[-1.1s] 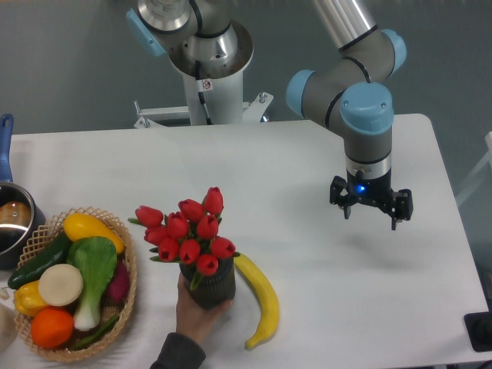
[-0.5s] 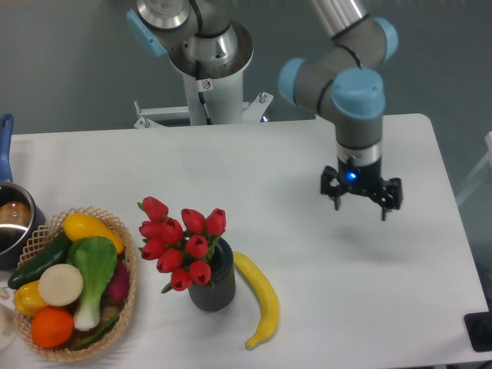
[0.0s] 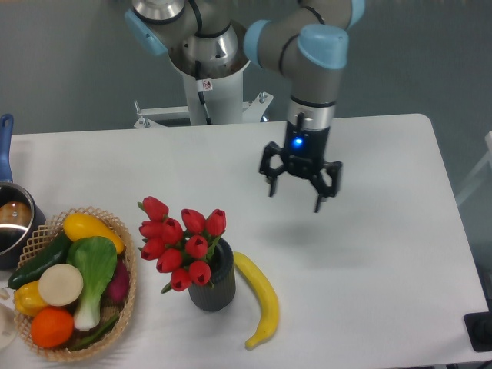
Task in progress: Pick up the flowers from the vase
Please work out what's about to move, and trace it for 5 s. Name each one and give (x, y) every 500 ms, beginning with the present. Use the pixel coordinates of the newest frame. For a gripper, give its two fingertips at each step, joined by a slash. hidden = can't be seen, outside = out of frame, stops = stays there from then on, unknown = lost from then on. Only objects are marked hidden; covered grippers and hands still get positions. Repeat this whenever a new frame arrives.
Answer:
red tulip bouquet: (184, 247) (184, 247) (184, 247) (184, 247) (169, 254) (167, 247) (164, 223) (167, 196) (191, 176) (224, 165) (291, 161)
dark gray ribbed vase: (211, 275) (211, 275) (211, 275) (211, 275) (207, 269) (198, 260) (197, 258) stops
gripper: (311, 207)/(270, 193) (264, 222)/(222, 202) (232, 240)/(192, 212) (219, 264)/(180, 233) (181, 258)/(180, 258) (178, 252)/(178, 252) (173, 229)/(173, 229) (173, 209)/(173, 209) (192, 198)/(192, 198) (213, 192)/(213, 192) (284, 185)/(284, 185)

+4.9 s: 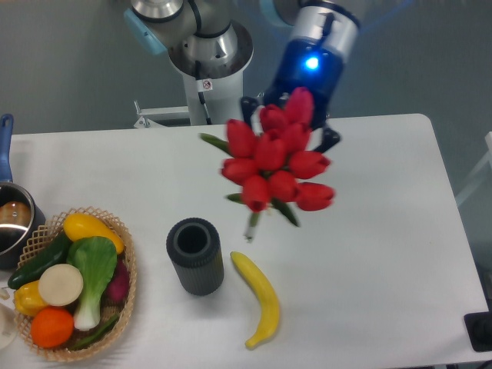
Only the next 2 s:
red tulip bouquet: (275, 159) (348, 169) (391, 196) (414, 217) (412, 228)
gripper: (261, 186)/(261, 186) (345, 194)/(345, 194) (394, 200)/(394, 200) (414, 216)/(414, 216) (415, 213)/(415, 213)

